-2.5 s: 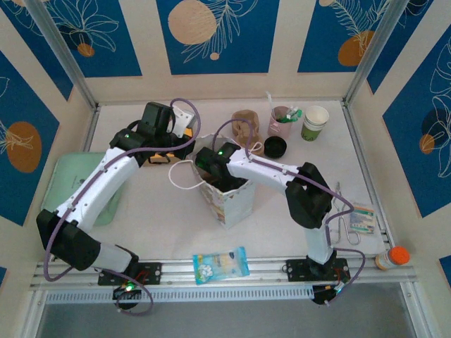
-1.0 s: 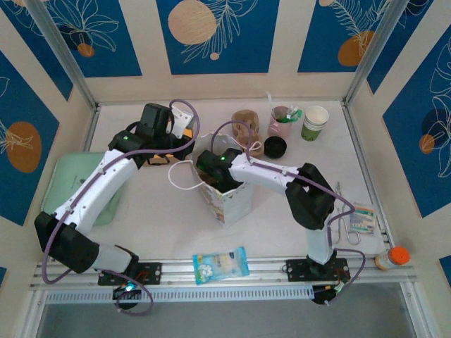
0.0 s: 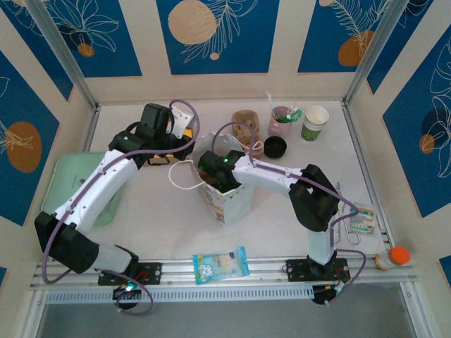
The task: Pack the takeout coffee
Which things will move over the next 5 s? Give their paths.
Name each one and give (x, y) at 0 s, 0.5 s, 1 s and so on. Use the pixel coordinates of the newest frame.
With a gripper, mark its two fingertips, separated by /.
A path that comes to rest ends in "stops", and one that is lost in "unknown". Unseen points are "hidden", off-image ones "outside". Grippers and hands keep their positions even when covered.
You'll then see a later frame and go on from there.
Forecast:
robot's left gripper: (192, 144)/(193, 144) (192, 144)/(193, 144) (192, 144)/(194, 144) (192, 144)/(194, 145) (191, 143)/(195, 145) (190, 143)/(197, 146) (185, 138)/(198, 144) (171, 130)/(188, 135) (147, 147)/(163, 145) (158, 168)/(171, 164) (182, 170)/(193, 167)
robot's right gripper: (220, 203)/(239, 197) (218, 203)/(239, 197) (215, 203)/(239, 196) (215, 201)/(239, 194) (214, 201)/(238, 194) (211, 197)/(235, 190) (208, 188)/(234, 180) (205, 178)/(233, 168) (216, 157)/(246, 148) (264, 154)/(293, 157) (253, 176)/(281, 177)

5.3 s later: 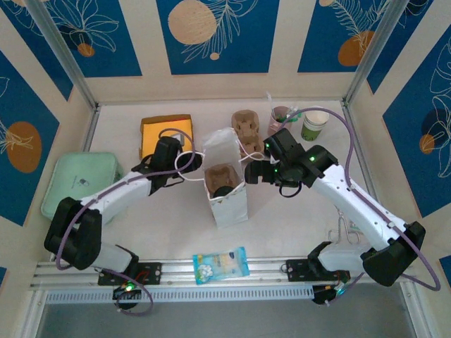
robot's left gripper: (188, 161)/(199, 158) (180, 154)/(192, 150) (171, 150)/(186, 149) (165, 151)/(181, 152) (163, 154)/(180, 154) (162, 154)/(179, 155) stops
robot's right gripper: (252, 176)/(279, 178) (261, 172)/(289, 176) (283, 151)/(309, 159) (301, 127)/(315, 135) (311, 119)/(318, 125) (301, 118)/(307, 123) (299, 117)/(304, 120) (299, 120)/(300, 121) (297, 117)/(304, 120) (301, 113)/(305, 115) (300, 113)/(303, 114)

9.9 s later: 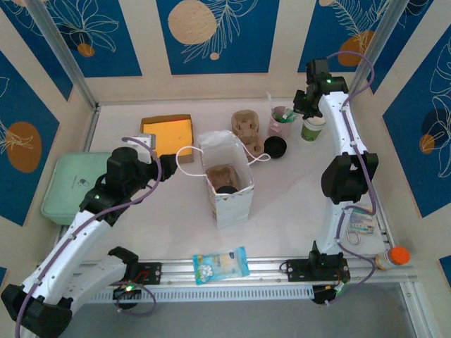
green wrapped straw: (283, 119) (283, 119) (280, 117) (275, 123) (269, 137) (266, 144) (263, 147) (261, 151) stops
robot's right gripper: (301, 111)/(306, 112) (301, 113)/(304, 114) (301, 110)/(302, 111) (303, 101)/(305, 101) (302, 102)/(303, 102) (302, 101)/(304, 102) (291, 114)/(297, 115) (285, 103)/(298, 105) (289, 148)/(301, 150) (266, 168)/(274, 169) (262, 165)/(270, 165)

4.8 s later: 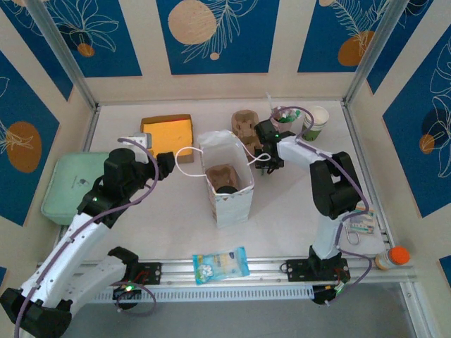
green wrapped straw: (262, 153) (262, 153) hidden (267, 139) (284, 120) (251, 121) (229, 135) (226, 154) (228, 157) (230, 159) (231, 161)
robot's right gripper: (262, 165)/(271, 165) (264, 167)/(268, 166) (266, 166)/(267, 166) (270, 160)/(272, 160) (282, 144)/(284, 144) (254, 124)/(254, 124) (231, 159)/(231, 160) (229, 172)/(229, 173) (225, 176)/(226, 177) (231, 169)/(231, 169) (230, 158)/(231, 159)

